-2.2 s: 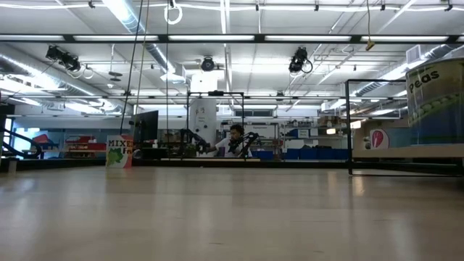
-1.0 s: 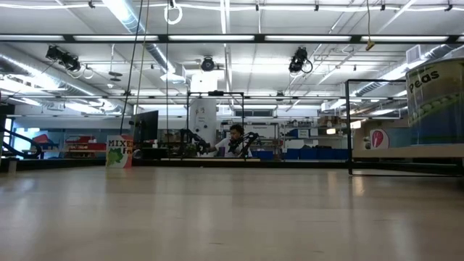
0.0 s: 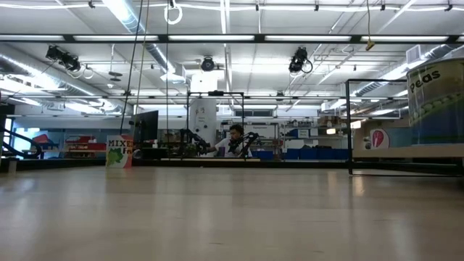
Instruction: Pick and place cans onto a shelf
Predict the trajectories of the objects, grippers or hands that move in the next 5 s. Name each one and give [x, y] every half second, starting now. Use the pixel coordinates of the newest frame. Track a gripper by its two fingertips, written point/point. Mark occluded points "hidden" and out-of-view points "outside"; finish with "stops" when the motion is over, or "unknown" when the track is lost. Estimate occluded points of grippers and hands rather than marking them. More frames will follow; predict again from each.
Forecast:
mixed fruit can: [120, 152] [120, 152] [120, 152] [120, 152] [120, 152] [120, 152] [120, 152] [120, 152] [120, 152] [125, 152] [161, 145]
robot's left gripper: outside outside outside outside [95, 32]/[106, 19] [109, 109]/[129, 112] [107, 124]/[130, 125] [121, 126]/[139, 125] [113, 127]/[137, 127] [111, 142]/[139, 143] [148, 149]/[168, 146]

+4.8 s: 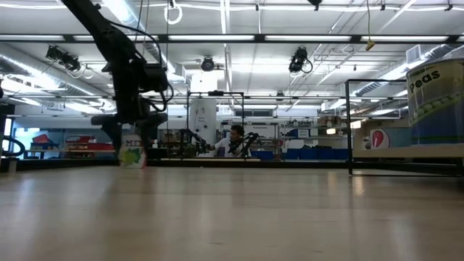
mixed fruit can: [133, 152] [196, 129] [236, 99] [264, 116] [254, 138] [251, 139] [248, 145] [246, 149] stops
robot's left gripper: [123, 150]/[147, 150] [193, 135]/[211, 127] [238, 102]/[245, 91] [270, 117]/[262, 111] [262, 135]/[242, 137] [260, 136]/[240, 138] [256, 138]/[237, 139] [230, 118]/[205, 113] [156, 67]/[143, 55] [130, 39]/[126, 23] [142, 33]/[141, 18]
robot's right gripper: outside outside outside/[305, 0] outside/[358, 7] outside/[356, 18] outside/[350, 25] outside/[350, 24] [378, 6]/[331, 37] [291, 61]/[266, 80] [248, 115]/[238, 123] [246, 134]/[240, 142]

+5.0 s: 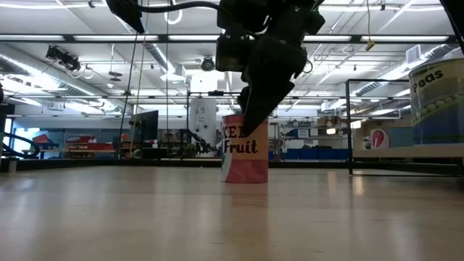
mixed fruit can: [245, 149] [315, 36] [444, 0] hidden hidden hidden hidden hidden hidden hidden hidden
robot's left gripper: [142, 33]/[141, 18] [166, 18]/outside outside [203, 4]/outside [205, 5]/outside [203, 4]/outside [177, 11]/outside [165, 12]/outside [158, 16]/outside [74, 42]/[81, 14] outside
robot's right gripper: [246, 134]/[240, 142] [307, 13]/[298, 58] outside outside outside outside outside outside outside outside outside

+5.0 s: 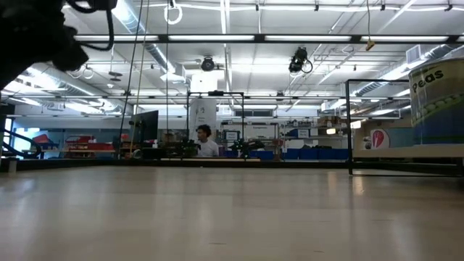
green peach can: hidden hidden [37, 129] [197, 17] [241, 23] [254, 115] [228, 147] [225, 150] [237, 159] stops
robot's left gripper: outside outside outside/[8, 139] [203, 6]/outside [253, 22]/[234, 26] [256, 128]/[243, 134] [229, 148]/[215, 152] [229, 149]/[217, 151] [229, 142]/[218, 143] [148, 96]/[137, 88] [99, 102]/[96, 96]
robot's right gripper: outside outside outside outside outside outside outside outside outside outside/[293, 32] [251, 106]/[236, 119]

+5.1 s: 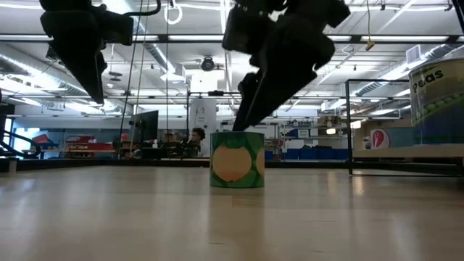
robot's left gripper: [101, 104]/[98, 98] [120, 98]/[122, 88] [131, 94]/[136, 82] [186, 50]/[204, 14] [196, 35]/outside stops
robot's right gripper: [250, 121]/[236, 130] [233, 152]/[221, 155] [231, 53]/[211, 75] outside outside outside outside outside outside outside outside

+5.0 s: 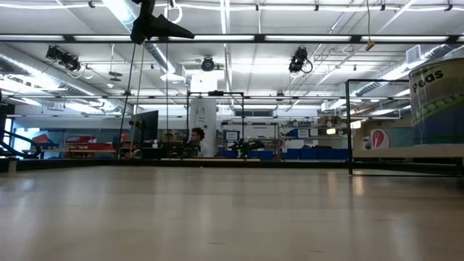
robot's left gripper: [195, 36]/outside [195, 35]/outside [195, 34]/outside [195, 34]/outside [195, 34]/outside [195, 34]/outside [195, 34]/outside [195, 34]/outside [106, 45]/outside outside outside

